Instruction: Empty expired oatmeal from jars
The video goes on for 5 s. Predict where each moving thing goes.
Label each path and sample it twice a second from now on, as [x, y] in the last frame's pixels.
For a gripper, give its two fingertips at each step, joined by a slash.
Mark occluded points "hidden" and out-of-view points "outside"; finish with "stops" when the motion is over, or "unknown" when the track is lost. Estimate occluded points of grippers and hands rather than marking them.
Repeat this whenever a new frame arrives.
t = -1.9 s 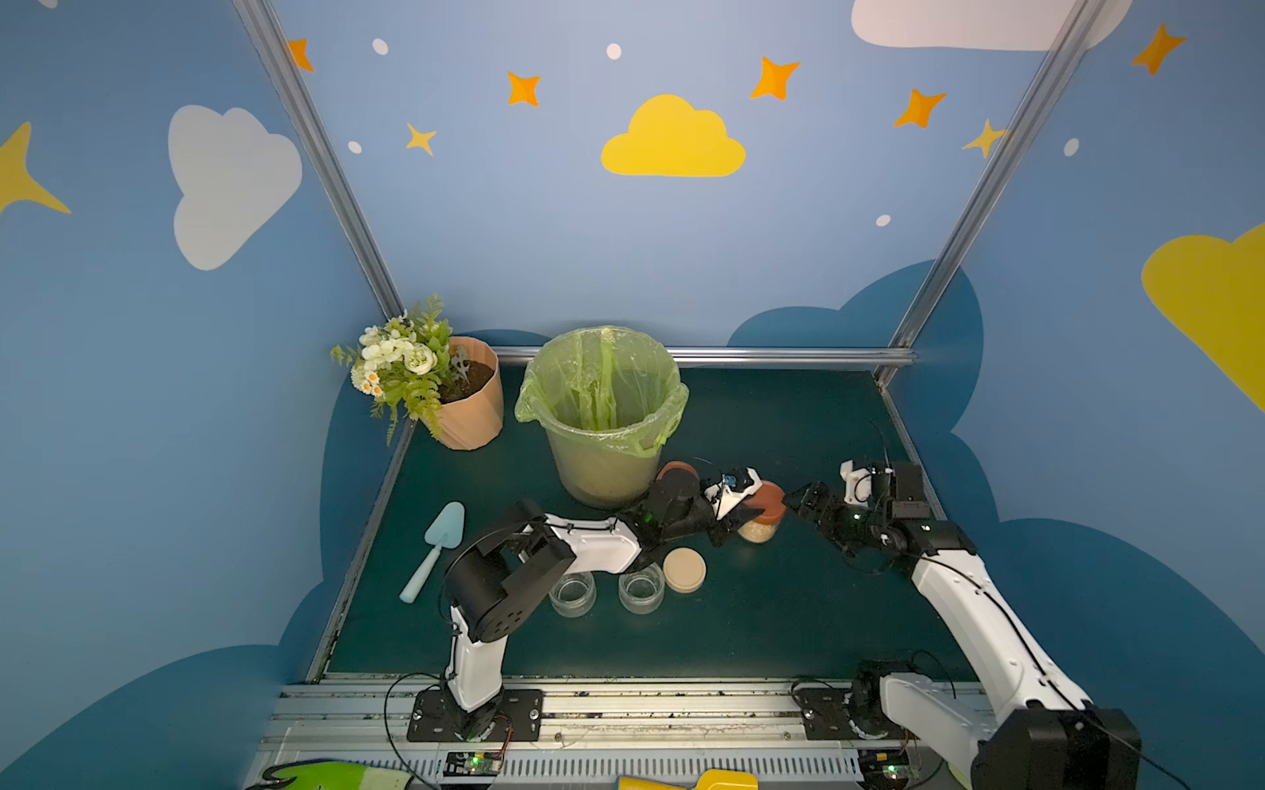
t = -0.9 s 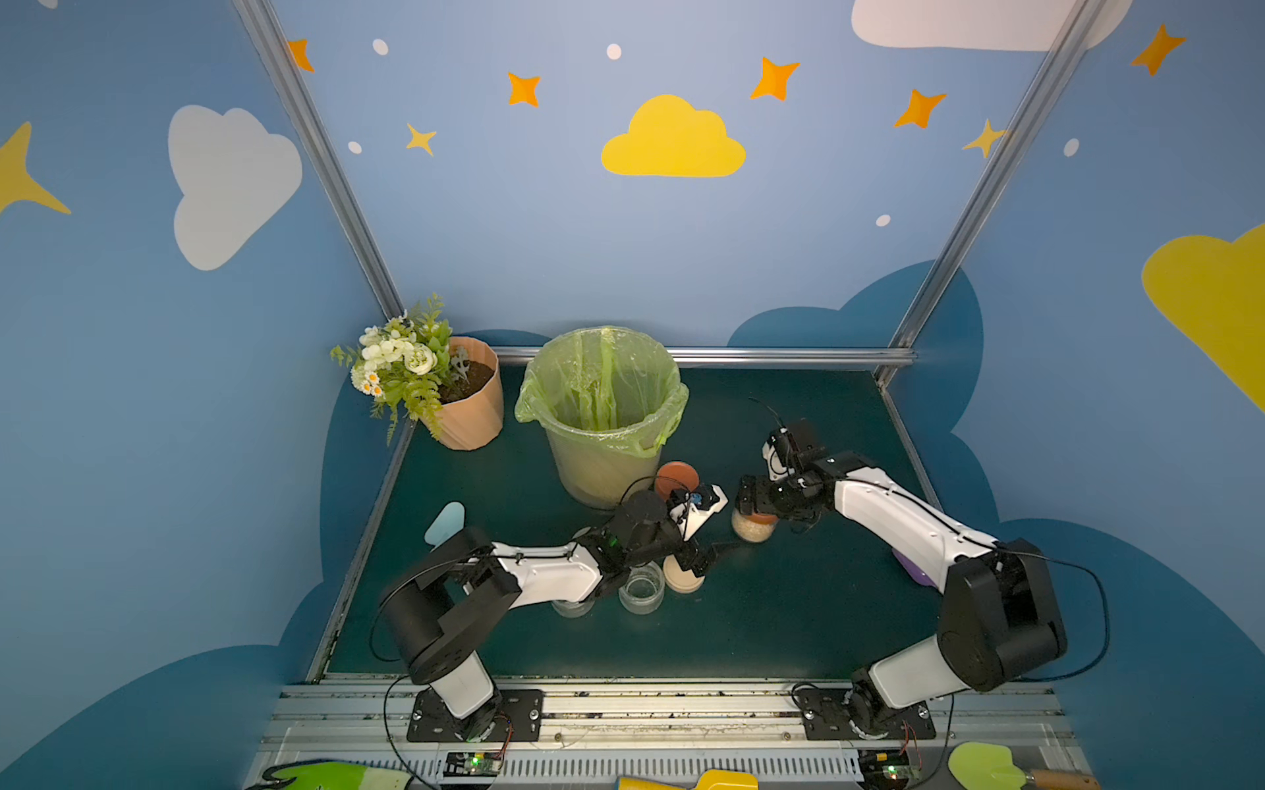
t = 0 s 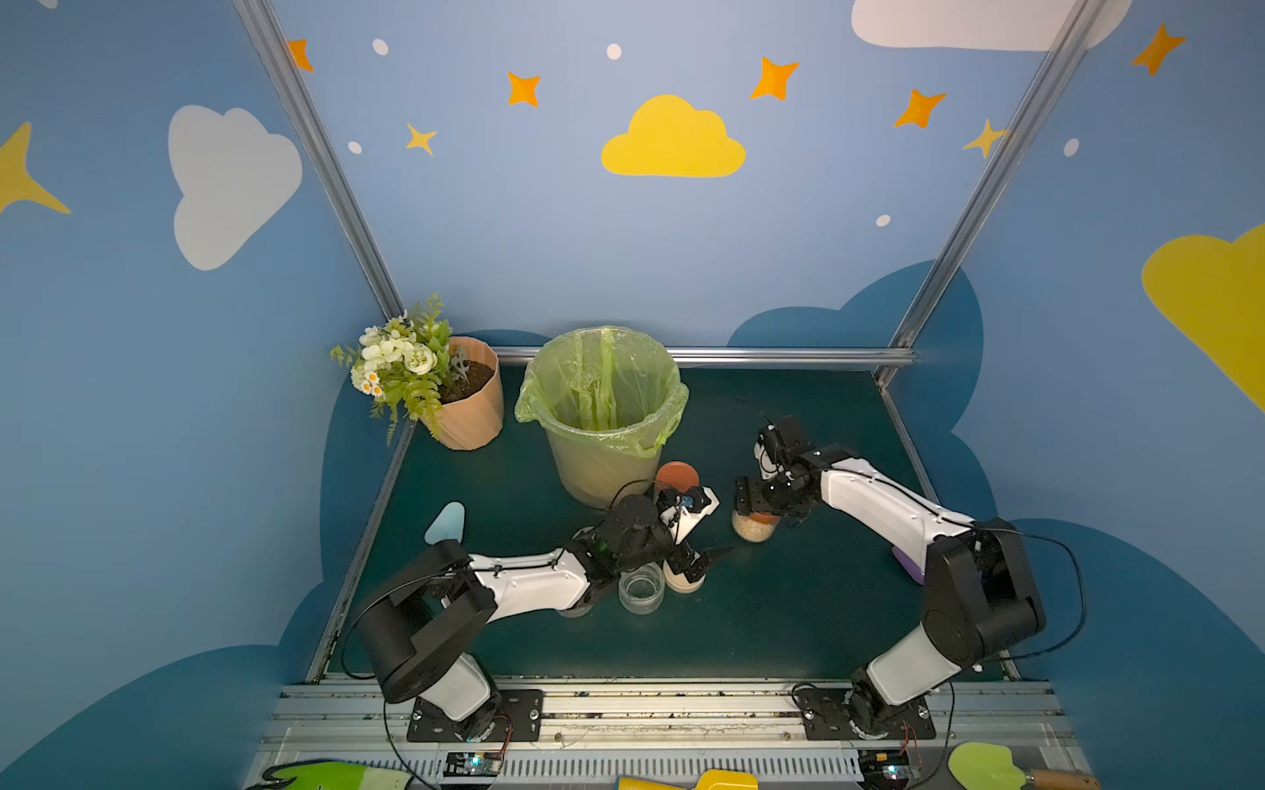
red-brown jar lid: [757, 502] [763, 486] [773, 494] [773, 494] [773, 494] [780, 497] [783, 496] [782, 493] stops
left gripper: [733, 549]/[715, 512] [747, 545]/[729, 508] [763, 529]/[743, 496] [765, 527]/[745, 494] [767, 527]/[745, 494] stops
right gripper: [737, 492]/[763, 515] [735, 474]/[761, 496] [751, 480]/[769, 506] [751, 480]/[767, 506] [751, 480]/[767, 506] [762, 483]/[773, 508] [766, 482]/[774, 508] [764, 479]/[772, 505] stops

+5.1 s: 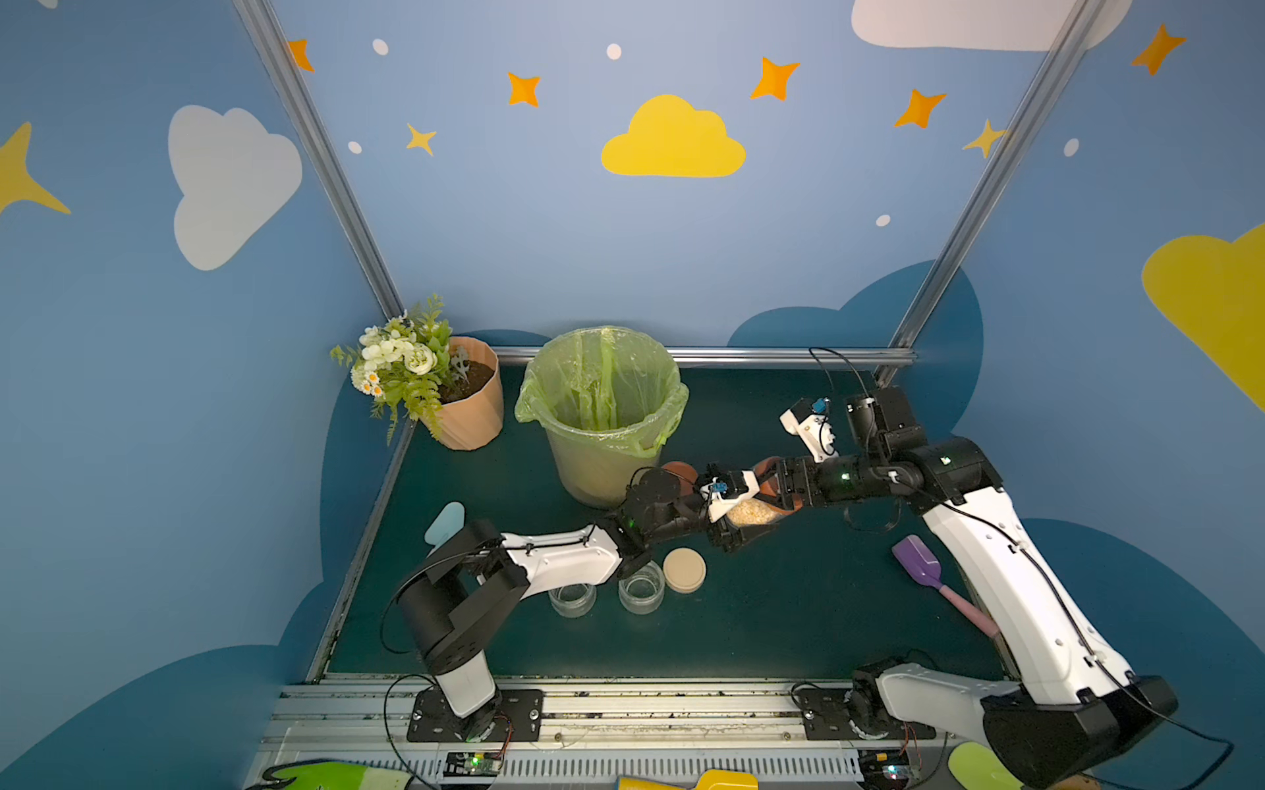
clear oatmeal jar: [759, 500] [759, 502] [757, 505] [751, 508] [744, 509] stops
red-brown jar lid: [779, 486] [777, 489] [772, 492] [764, 497] [757, 501] [757, 507] [759, 511] [759, 512] [755, 506] [752, 500] [753, 496]
left gripper: [775, 525]/[751, 490] [773, 528]/[750, 491] [769, 531]/[747, 493] [759, 535]/[740, 495] [748, 535]/[730, 494] [738, 537]/[729, 488] [737, 539]/[733, 490] [737, 539]/[733, 490] [733, 538]/[725, 489] stops
right gripper: [759, 470]/[767, 498] [767, 473]/[759, 502] [776, 477]/[759, 506] [786, 480]/[773, 505] [794, 469]/[789, 493] [774, 466]/[791, 512] [753, 473]/[785, 513] [742, 479]/[781, 513] [733, 479]/[773, 505] [738, 475]/[763, 502] [755, 473]/[751, 511]

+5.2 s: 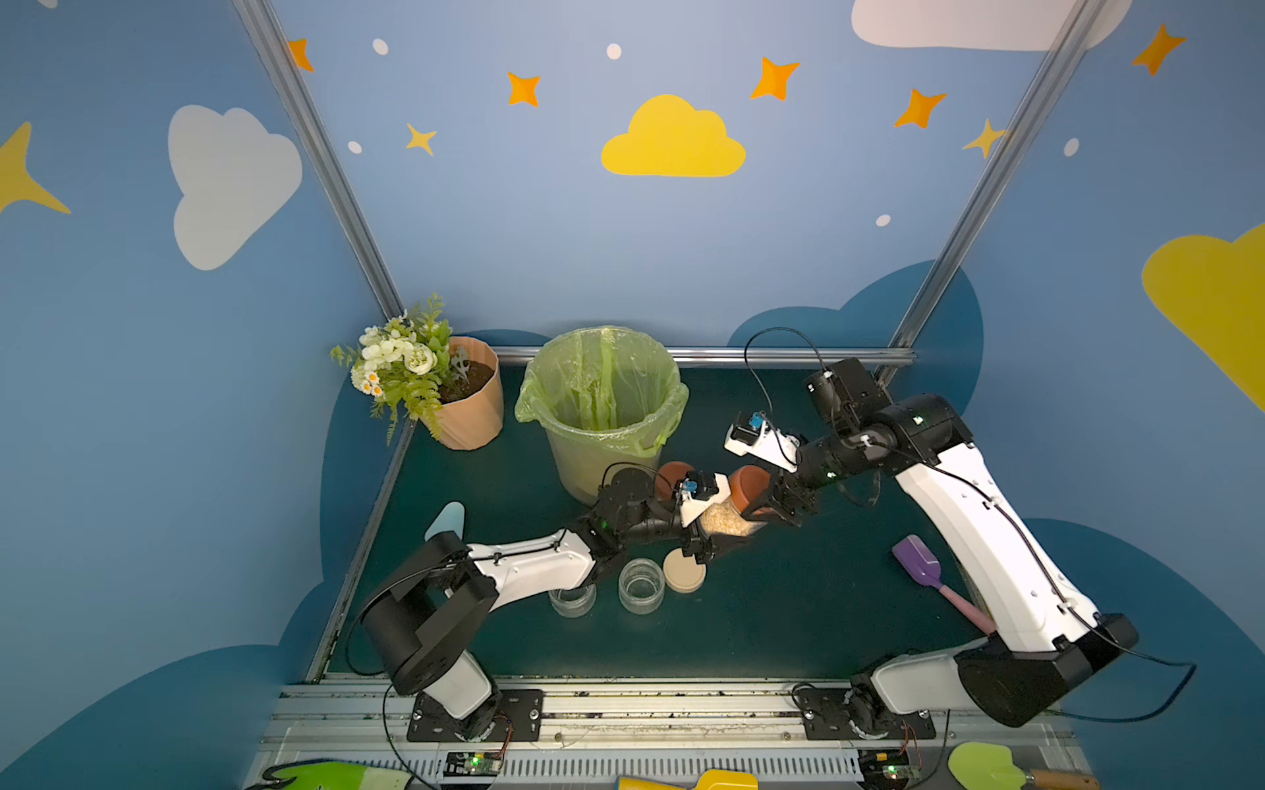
clear oatmeal jar: [735, 508] [732, 524] [722, 540] [692, 546] [670, 544] [662, 541] [660, 539] [660, 539] [655, 538] [642, 481] [627, 411]
red-brown jar lid: [753, 494] [760, 492] [765, 487] [763, 482] [755, 488] [753, 498] [751, 496] [775, 517] [795, 525] stops
left gripper: [739, 535]/[721, 496] [730, 553]/[718, 511] [719, 570]/[710, 525] [699, 579]/[682, 531] [684, 576]/[660, 529] [678, 572]/[652, 525] [676, 571]/[650, 523] [676, 571]/[650, 523] [673, 568]/[646, 522] [662, 509]/[634, 465] [650, 436]/[621, 395]
right gripper: [763, 472]/[745, 515] [767, 469]/[754, 515] [770, 464]/[762, 513] [758, 463]/[763, 498] [734, 476]/[765, 488] [729, 485]/[775, 489] [728, 481]/[777, 485] [729, 483]/[778, 485] [726, 479]/[776, 481] [714, 456]/[748, 463] [700, 429]/[715, 442]

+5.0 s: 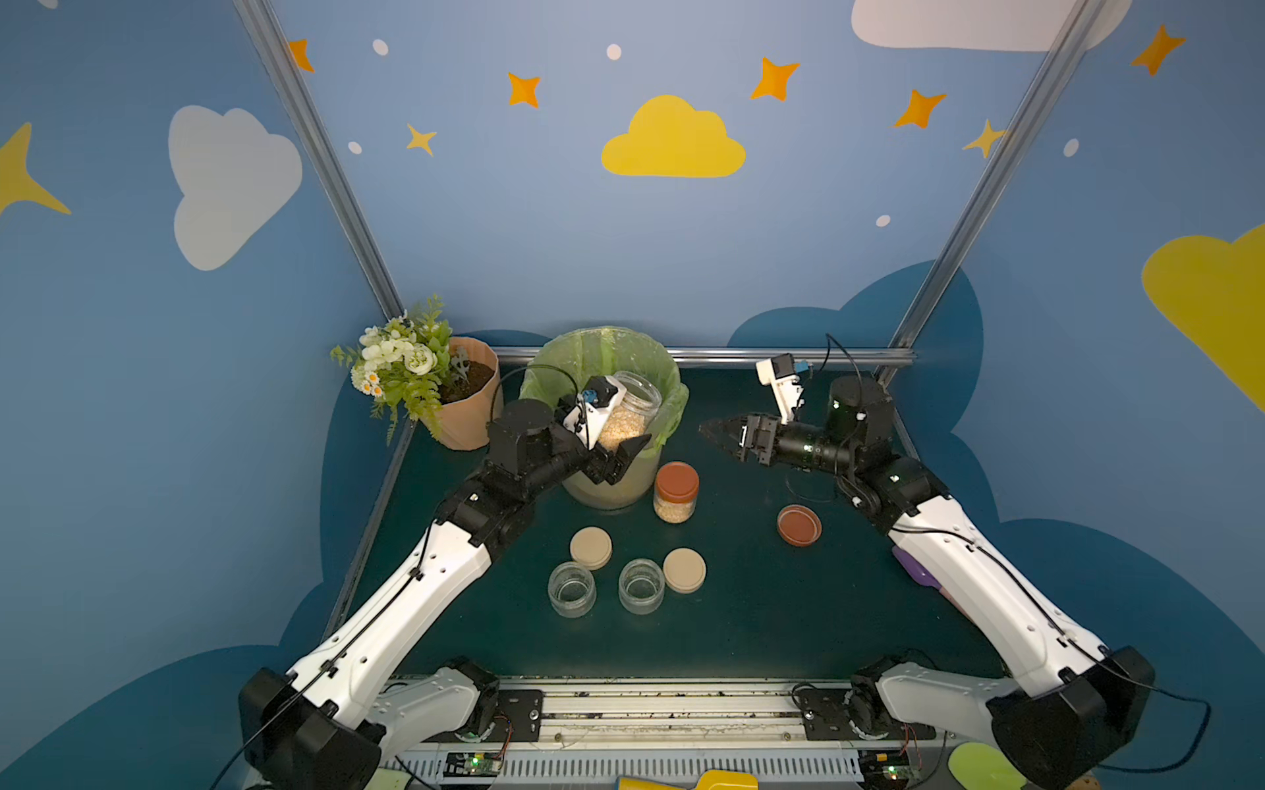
clear oatmeal jar: [627, 411] [622, 386] [619, 378] [615, 374] [612, 375] [608, 376] [605, 367] [602, 361] [593, 356] stops
left gripper: [650, 436]/[621, 395] [647, 407]/[616, 371] [644, 396]/[613, 364] [639, 393]/[610, 360] [636, 395]/[606, 361] [629, 393]/[600, 368] [603, 372]/[581, 388] [573, 364]/[572, 401] [570, 355]/[587, 405] [562, 338]/[589, 391] [566, 330]/[593, 386]
right gripper: [700, 429]/[715, 442] [652, 386]/[674, 409] [615, 363]/[642, 392] [602, 355]/[627, 386] [599, 355]/[621, 386] [596, 354]/[619, 384] [593, 339]/[620, 373] [595, 332]/[621, 375] [589, 329]/[611, 380] stops

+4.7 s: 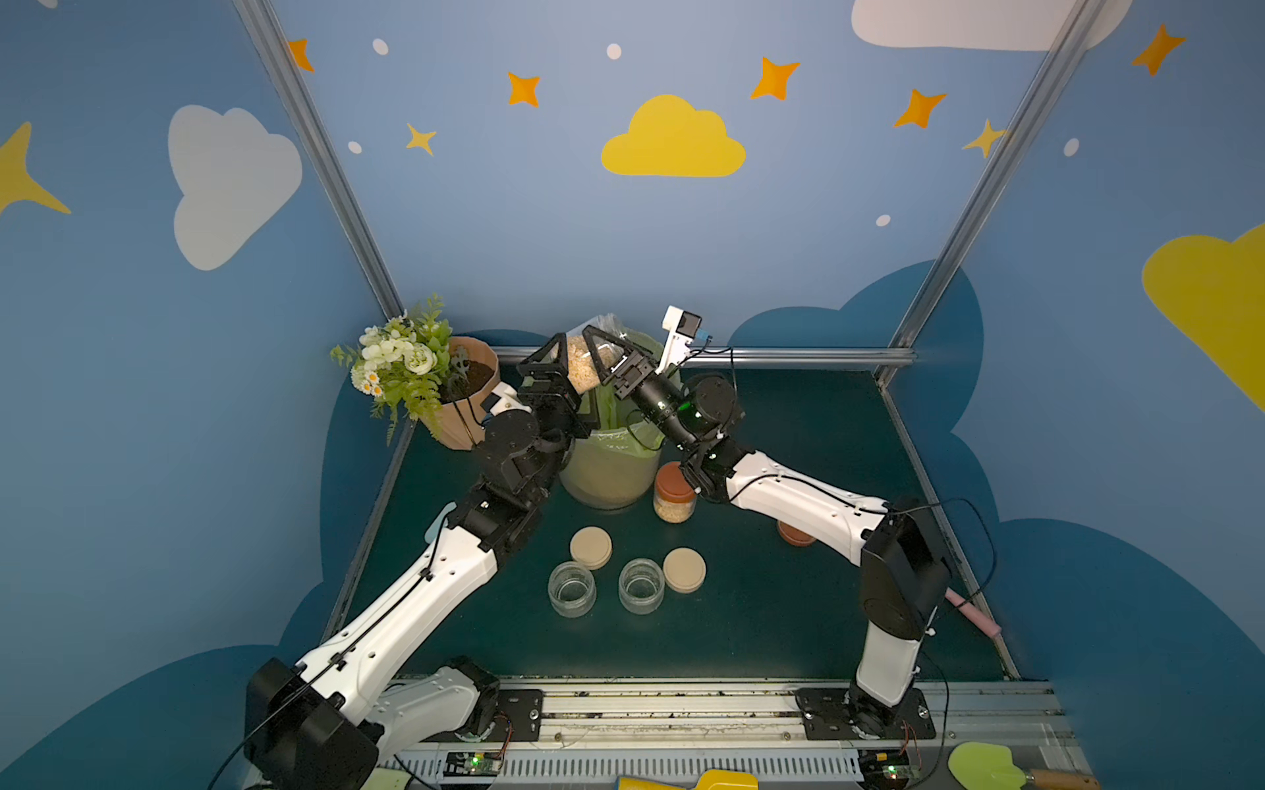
clear oatmeal jar: [591, 355] [589, 357] [587, 357] [591, 361] [595, 359] [588, 345] [583, 354] [589, 359] [595, 375] [600, 379] [599, 387]
left gripper: [563, 334]/[591, 389] [567, 328]/[595, 383] [575, 330]/[599, 381] [581, 332]/[603, 383] [587, 328]/[603, 377] [587, 318]/[593, 366] [585, 326]/[583, 369] [603, 340]/[597, 371] [615, 357]/[609, 385] [623, 367]/[605, 390] [626, 379]/[603, 399]
right gripper: [585, 328]/[607, 381] [579, 336]/[601, 385] [581, 332]/[601, 381] [585, 334]/[605, 381] [591, 332]/[611, 377] [594, 348]/[617, 382] [630, 338]/[654, 375] [729, 375]/[751, 409] [747, 421]/[769, 444] stops

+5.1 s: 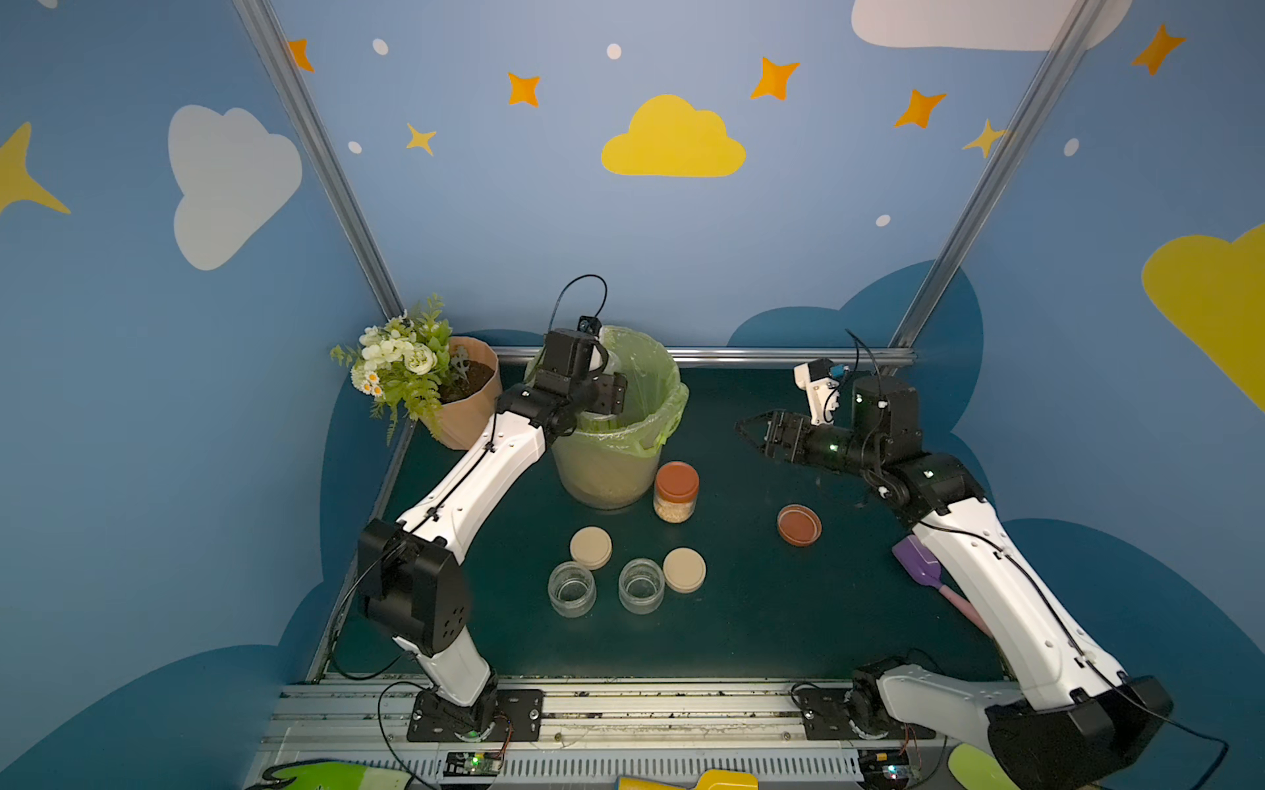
clear oatmeal jar: [599, 389] [602, 389] [595, 368] [609, 372] [600, 382] [602, 372] [623, 349] [661, 368] [704, 364] [715, 367] [726, 369]
left gripper: [627, 381]/[603, 401] [627, 380]/[606, 402] [620, 354]/[607, 382] [638, 361]/[614, 386] [626, 372]/[603, 395] [629, 359]/[609, 389] [648, 331]/[638, 375] [671, 342]/[666, 391] [709, 334]/[702, 389] [719, 337]/[711, 391] [728, 340]/[720, 393]
right gripper: [739, 425]/[759, 446] [725, 426]/[747, 444] [713, 423]/[735, 444] [704, 417]/[725, 440] [703, 417]/[724, 441] [697, 414]/[719, 438] [694, 397]/[718, 426] [709, 401]/[731, 436] [732, 382]/[747, 423] [736, 368]/[749, 413] [740, 353]/[750, 403]

